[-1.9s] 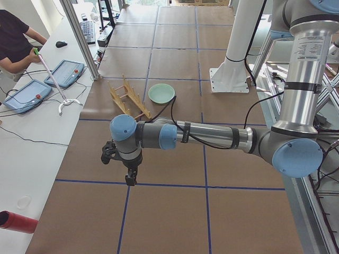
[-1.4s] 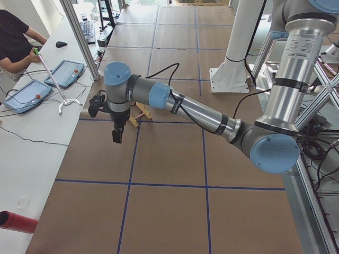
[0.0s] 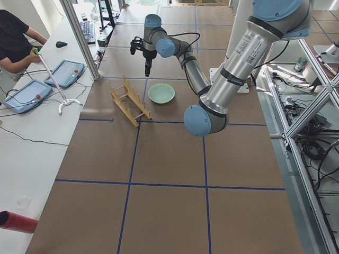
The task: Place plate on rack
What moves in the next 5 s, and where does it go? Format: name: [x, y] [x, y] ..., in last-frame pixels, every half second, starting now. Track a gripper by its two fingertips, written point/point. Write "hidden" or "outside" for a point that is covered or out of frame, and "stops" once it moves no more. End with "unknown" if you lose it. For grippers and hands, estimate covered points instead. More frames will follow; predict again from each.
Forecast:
light green plate: [162, 94] [162, 94] [162, 94] [162, 94] [162, 94] [162, 94] [162, 94] [162, 94] [163, 93] [160, 84] [154, 71]
robot's left gripper: [146, 77]/[148, 66] [156, 77]/[157, 68] [160, 82]/[161, 73] [163, 85]/[163, 77] [165, 88]/[165, 81] [165, 88]/[165, 82] [165, 88]/[165, 82] [166, 88]/[166, 83] [166, 86]/[166, 85] [165, 81]/[165, 80] [159, 61]/[159, 61]

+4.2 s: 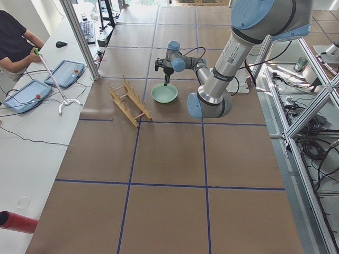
light green plate: [164, 93] [158, 80] [152, 66] [142, 62] [131, 60] [120, 59] [114, 63] [111, 68] [113, 71] [115, 74] [116, 77]
robot's left gripper: [166, 86]/[166, 85] [164, 76]/[164, 75] [155, 55]/[155, 55] [134, 41]/[134, 41] [122, 38]/[121, 37] [116, 42]/[116, 41] [109, 49]/[109, 48] [109, 54]/[109, 54] [112, 58]/[112, 58] [113, 60]/[113, 60] [114, 64]/[114, 64]

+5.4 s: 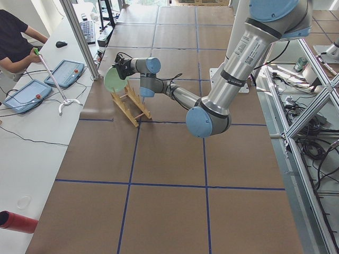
robot's left gripper: [114, 66]/[113, 66] [113, 68]/[113, 68] [115, 72]/[112, 65] [117, 75]/[112, 61] [117, 76]/[115, 61] [118, 78]/[121, 65] [115, 87]/[121, 75] [109, 100]/[117, 90] [107, 122]/[117, 111] [121, 160]/[129, 144] [148, 189]/[152, 170]

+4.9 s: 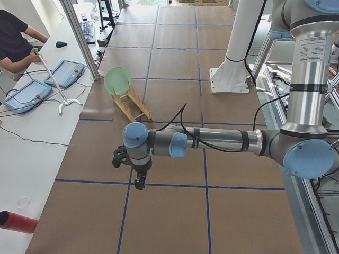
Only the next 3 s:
robot's left gripper: [142, 186]/[147, 167] [152, 190]/[155, 171] [151, 188]/[155, 168] stops

